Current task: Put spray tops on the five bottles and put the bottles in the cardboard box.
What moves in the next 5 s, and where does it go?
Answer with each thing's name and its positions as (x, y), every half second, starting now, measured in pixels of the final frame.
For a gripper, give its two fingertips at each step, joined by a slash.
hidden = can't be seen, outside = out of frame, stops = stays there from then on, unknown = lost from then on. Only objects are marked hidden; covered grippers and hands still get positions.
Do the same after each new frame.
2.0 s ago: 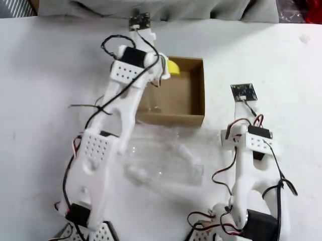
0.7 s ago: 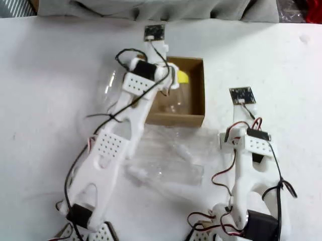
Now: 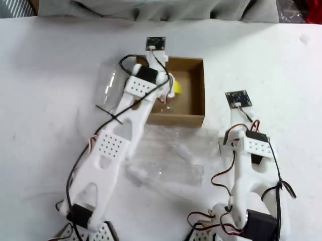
clear plastic bottle: (165, 93) (163, 91) (148, 73) (108, 89) (106, 124) (105, 139) (104, 143) (104, 143) (103, 143) (102, 143) (103, 146)
white spray top: (146, 178) (147, 179) (142, 184) stops
left gripper: (155, 93)/(181, 92) (155, 91)/(182, 92) (136, 69)/(166, 69) (94, 86)/(127, 85) (93, 121)/(124, 120) (93, 133)/(128, 130) (90, 127)/(126, 127) (91, 127)/(128, 129) (93, 130)/(128, 132) (93, 128)/(121, 130) (94, 131)/(124, 135)

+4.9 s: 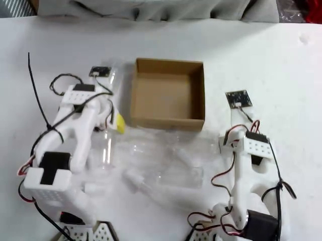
clear plastic bottle: (103, 145) (103, 149) (104, 154) (103, 154) (103, 155) (105, 142) (108, 129) (108, 122) (106, 113) (116, 119) (117, 120)
white spray top: hidden hidden hidden hidden hidden hidden hidden hidden (217, 99) (182, 63) (145, 62)
left gripper: (94, 131)/(124, 134) (94, 135)/(125, 139) (95, 140)/(125, 144) (94, 141)/(124, 144) (94, 142)/(122, 145) (97, 126)/(126, 128) (100, 110)/(130, 111) (100, 96)/(128, 98) (96, 89)/(123, 90) (111, 96)/(138, 105) (112, 98)/(139, 107)
right gripper: (233, 148)/(247, 145) (233, 148)/(247, 145) (233, 148)/(247, 145) (233, 148)/(247, 145) (233, 148)/(247, 145) (233, 148)/(247, 145) (233, 148)/(247, 145) (233, 132)/(247, 130) (209, 98)/(226, 95) (171, 52)/(193, 47) (131, 56)/(157, 46)

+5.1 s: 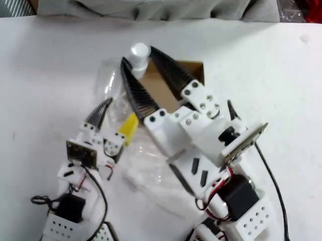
clear plastic bottle: (117, 120) (117, 120) (117, 120) (117, 120) (116, 116) (115, 112) (126, 84) (137, 73) (140, 67) (140, 65) (141, 67)
white spray top: (137, 62) (133, 67) (126, 80) (118, 99) (115, 95) (111, 90) (121, 61) (133, 50) (137, 44) (136, 41) (137, 45)
left gripper: (112, 98)/(139, 107) (113, 98)/(139, 107) (113, 98)/(139, 107) (113, 98)/(139, 106) (109, 94)/(138, 100) (105, 91)/(136, 94) (115, 65)/(146, 65) (128, 53)/(155, 54) (132, 47)/(156, 50) (132, 45)/(155, 47) (132, 48)/(153, 50)
right gripper: (123, 57)/(150, 46) (119, 62)/(143, 51) (111, 71)/(134, 56) (100, 83)/(123, 63) (156, 89)/(177, 85) (211, 96)/(230, 106) (221, 115)/(236, 122) (223, 122)/(237, 128) (221, 123)/(235, 129) (218, 124)/(232, 129) (218, 124)/(232, 130)

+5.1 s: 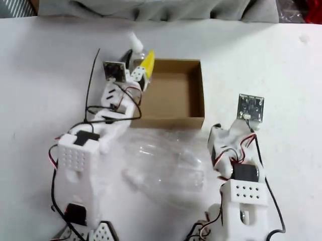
clear plastic bottle: (108, 85) (108, 85) (108, 85) (108, 85) (108, 85) (108, 85) (108, 85) (108, 85) (107, 84) (106, 83) (93, 79)
white spray top: (137, 46) (137, 46) (139, 49) (141, 51) stops
left gripper: (132, 49)/(152, 50) (132, 50)/(153, 51) (132, 53)/(157, 56) (130, 56)/(159, 60) (110, 65)/(142, 66) (76, 84)/(111, 79) (66, 103)/(101, 96) (56, 123)/(92, 112) (72, 104)/(105, 98) (88, 85)/(119, 84) (82, 73)/(110, 73)
right gripper: (218, 124)/(232, 130) (217, 127)/(231, 132) (217, 127)/(231, 132) (217, 127)/(231, 132) (217, 127)/(231, 132) (217, 128)/(231, 133) (216, 129)/(230, 134) (215, 130)/(229, 135) stops

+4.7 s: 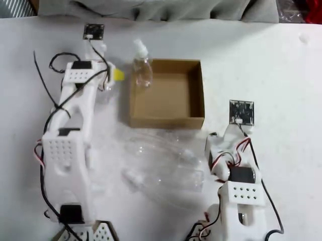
clear plastic bottle: (105, 82) (85, 76) (57, 76) (42, 91) (55, 119) (63, 133) (70, 135) (71, 137) (70, 138) (74, 137) (77, 137)
white spray top: (89, 150) (89, 150) (89, 150) (89, 150) (89, 150) (91, 150) (104, 151) (104, 151) (104, 151) (106, 152) (108, 152)
left gripper: (95, 77)/(124, 78) (73, 71)/(101, 70) (46, 74)/(71, 68) (32, 97)/(57, 90) (46, 125)/(71, 119) (53, 138)/(80, 132) (59, 150)/(96, 140) (56, 155)/(89, 166) (56, 148)/(76, 162) (66, 144)/(86, 159) (75, 141)/(96, 157)

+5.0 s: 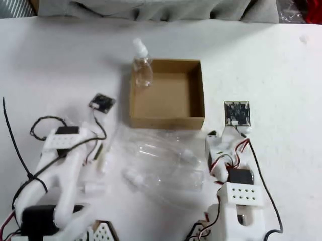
clear plastic bottle: (77, 137) (80, 138) (82, 138) (85, 139) (87, 139) (87, 139) (87, 141) (84, 137) (64, 132) (51, 131) (39, 131)
left gripper: (75, 141)/(96, 157) (83, 136)/(86, 156) (80, 138)/(81, 164) (82, 133)/(81, 161) (84, 130)/(81, 159) (84, 131)/(81, 159) (85, 131)/(84, 153) (78, 129)/(92, 149) (54, 123)/(82, 120) (39, 125)/(65, 119) (24, 128)/(48, 118)
right gripper: (214, 131)/(227, 136) (213, 133)/(227, 137) (213, 133)/(227, 137) (213, 133)/(227, 137) (213, 133)/(227, 137) (213, 133)/(227, 137) (213, 133)/(227, 137) (213, 133)/(227, 137) (205, 138)/(218, 137) (176, 159)/(185, 152) (147, 180)/(151, 167)

